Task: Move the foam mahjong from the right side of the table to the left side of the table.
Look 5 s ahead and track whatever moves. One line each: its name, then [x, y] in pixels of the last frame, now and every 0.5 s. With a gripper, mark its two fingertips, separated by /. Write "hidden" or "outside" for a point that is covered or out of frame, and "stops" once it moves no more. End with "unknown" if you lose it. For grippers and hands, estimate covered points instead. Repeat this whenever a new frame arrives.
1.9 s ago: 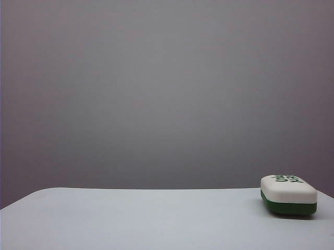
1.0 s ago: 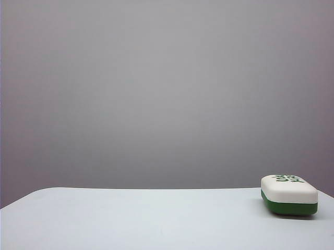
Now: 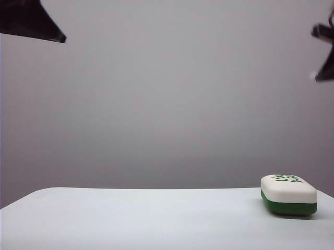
white and green foam mahjong tile: [289, 195] [289, 195] [289, 195] [286, 195] [253, 197] [235, 199] [208, 198] [186, 196] [144, 199] [125, 201] [105, 198]
robot's left gripper: [67, 39]/[67, 39] [99, 51]/[99, 51] [100, 52]/[100, 52] [103, 51]/[103, 51] [103, 51]/[103, 51] [103, 56]/[103, 56] [103, 58]/[103, 58] [103, 61]/[103, 61] [101, 65]/[101, 65] [78, 65]/[78, 65] [67, 62]/[67, 62]
robot's right gripper: [320, 80]/[320, 80] [324, 153]/[324, 153] [326, 171]/[326, 171] [316, 191]/[316, 191] [269, 194]/[269, 194] [254, 201]/[254, 201] [237, 204]/[237, 204] [212, 186]/[212, 186] [169, 192]/[169, 192] [150, 199]/[150, 199] [129, 192]/[129, 192]

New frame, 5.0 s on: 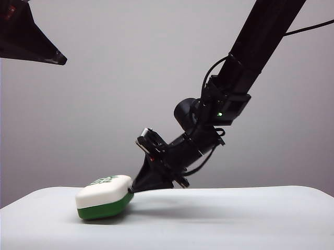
white and green foam mahjong tile: [104, 198] [99, 198] [95, 199] [90, 200] stops
robot's left gripper: [67, 62]/[67, 62] [67, 63]/[67, 63] [67, 63]/[67, 63] [67, 63]/[67, 63] [66, 59]/[66, 59] [19, 35]/[19, 35] outside outside outside outside outside
robot's right gripper: [129, 192]/[129, 192] [124, 191]/[124, 191] [123, 191]/[123, 191] [112, 193]/[112, 193] [121, 177]/[121, 177] [153, 133]/[153, 133] [238, 25]/[238, 25] outside outside outside outside

